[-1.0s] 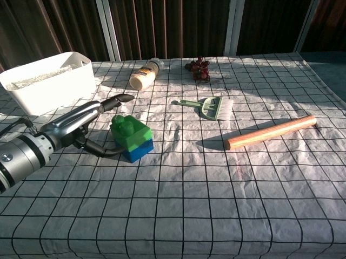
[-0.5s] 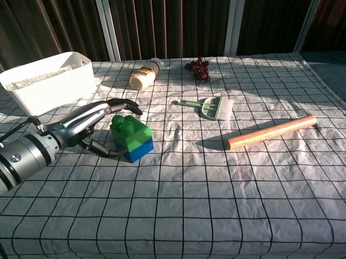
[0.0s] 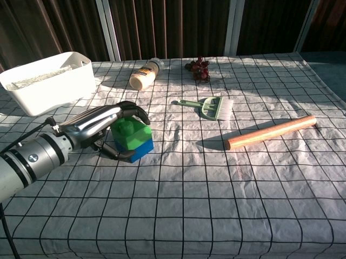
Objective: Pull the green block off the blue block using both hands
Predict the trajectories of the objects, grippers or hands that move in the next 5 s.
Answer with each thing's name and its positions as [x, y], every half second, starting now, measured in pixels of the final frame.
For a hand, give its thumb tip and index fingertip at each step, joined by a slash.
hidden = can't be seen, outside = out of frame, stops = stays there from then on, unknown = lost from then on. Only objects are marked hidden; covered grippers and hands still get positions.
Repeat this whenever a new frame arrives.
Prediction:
green block: [130, 132] [122, 134] [97, 116] [100, 84] [115, 66] [128, 62] [129, 61] [127, 61] [118, 52] [92, 56] [75, 95]
blue block: [134, 147] [127, 149] [108, 131] [118, 101] [136, 84] [149, 81] [150, 81] [148, 82] [156, 77] [194, 79] [241, 91]
left robot hand: [135, 152]/[149, 124] [129, 147]/[141, 129] [108, 127]/[117, 109] [108, 90]/[119, 69] [123, 70]/[135, 46] [136, 68]/[148, 43] [136, 67]/[150, 43] [135, 66]/[149, 42] [127, 57]/[140, 32] [102, 61]/[115, 39] [83, 99]/[94, 83]
right robot hand: outside outside outside [331, 31]/[321, 10] [248, 48]/[223, 21] [187, 81]/[170, 47] [158, 91]/[152, 57] [151, 93]/[149, 62] [161, 86]/[158, 57] [203, 87]/[192, 59] [247, 100]/[237, 72]

